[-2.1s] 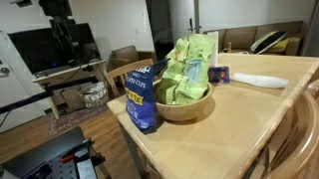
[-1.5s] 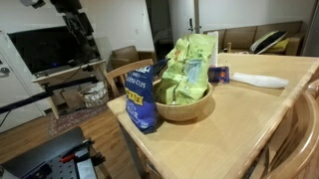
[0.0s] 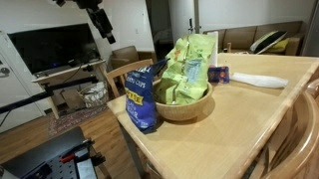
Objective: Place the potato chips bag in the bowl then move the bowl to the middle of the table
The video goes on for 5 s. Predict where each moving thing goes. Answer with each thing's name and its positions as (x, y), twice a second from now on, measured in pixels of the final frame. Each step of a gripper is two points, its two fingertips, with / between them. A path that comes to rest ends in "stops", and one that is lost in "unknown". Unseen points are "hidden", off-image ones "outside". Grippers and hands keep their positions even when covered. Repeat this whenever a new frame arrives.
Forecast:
blue potato chips bag: (142, 96) (142, 96) (142, 96) (142, 96) (142, 96) (141, 97) (140, 97) (141, 88) (140, 59) (152, 44) (163, 46)
gripper: (114, 42)/(106, 37) (122, 50)/(114, 46) (145, 51)/(136, 50) (155, 57)/(145, 56) (160, 66)/(148, 61) (162, 69)/(151, 65) (160, 67)/(157, 66) (154, 55)/(154, 55) (141, 22)/(141, 22) outside outside

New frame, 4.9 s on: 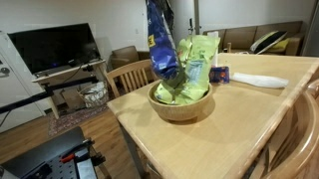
blue potato chips bag: (162, 43) (165, 54) (162, 63) (159, 71) (160, 69) (160, 68) (159, 65) stops
gripper: outside (166, 7)/(166, 7) (168, 25)/(168, 25) (168, 43)/(168, 43) (172, 41)/(172, 41) (176, 36)/(169, 40) (177, 25)/(166, 32) outside/(165, 6) outside (140, 10)/(130, 15) (132, 40)/(122, 43)

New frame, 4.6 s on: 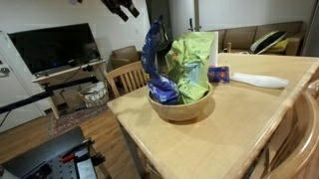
gripper: (138, 15)/(127, 20) (131, 46)/(121, 49) (131, 60)/(121, 62) (130, 64)/(119, 65) (125, 85)/(114, 84) (131, 94)/(119, 94) (134, 106)/(124, 104) (134, 109)/(131, 109) (138, 105)/(138, 105) (140, 103)/(140, 103) (141, 102)/(141, 102)

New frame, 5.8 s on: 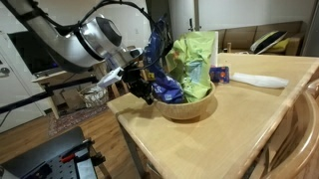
blue potato chips bag: (161, 63) (164, 61) (169, 58) (170, 58) (170, 58) (170, 58) (171, 58) (171, 57) (173, 56) (177, 54) (179, 53)
wooden bowl: (183, 99) (187, 97) (191, 95) (192, 94) (192, 94) (192, 94) (193, 93) (194, 93) (195, 92) (199, 90) (201, 88)
green snack bag: (191, 67) (194, 66) (200, 64) (204, 63) (204, 63) (204, 63) (205, 63) (205, 62) (206, 62) (211, 60) (214, 59)
gripper: (151, 103)/(151, 103) (155, 102)/(155, 102) (159, 97)/(159, 97) (158, 89)/(158, 89) (158, 87)/(158, 87) (155, 90)/(155, 90) (158, 98)/(158, 98) (162, 101)/(162, 101) (166, 97)/(166, 97) (169, 93)/(169, 93) (171, 90)/(171, 90)

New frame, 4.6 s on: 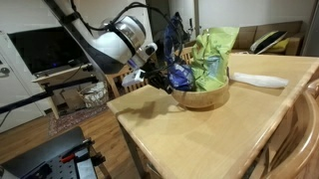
blue potato chips bag: (177, 54) (180, 53) (183, 52) (183, 52) (183, 52) (183, 52) (183, 52) (183, 52) (184, 51) (186, 49) (189, 47)
wooden bowl: (199, 89) (202, 88) (203, 87) (203, 87) (203, 87) (203, 87) (203, 87) (203, 87) (204, 86) (206, 85) (207, 83)
green snack bag: (212, 60) (215, 59) (218, 58) (218, 58) (218, 58) (218, 58) (218, 58) (218, 58) (218, 57) (219, 56) (220, 55)
gripper: (170, 92)/(170, 92) (172, 90)/(171, 90) (174, 83)/(174, 83) (173, 80)/(173, 80) (162, 88)/(162, 88) (160, 88)/(160, 88) (164, 90)/(164, 90) (174, 94)/(174, 94) (182, 94)/(182, 94) (186, 93)/(186, 93) (187, 90)/(187, 90)

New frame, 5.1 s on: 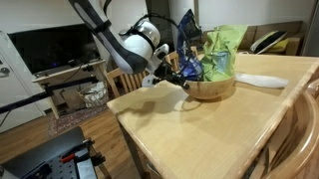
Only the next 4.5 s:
gripper: (187, 88)/(187, 88) (187, 85)/(187, 85) (188, 86)/(188, 86) (187, 81)/(187, 81) (186, 80)/(186, 80) (183, 91)/(183, 91) (176, 101)/(176, 101) (167, 86)/(167, 86) (153, 66)/(153, 66) (150, 64)/(150, 64)

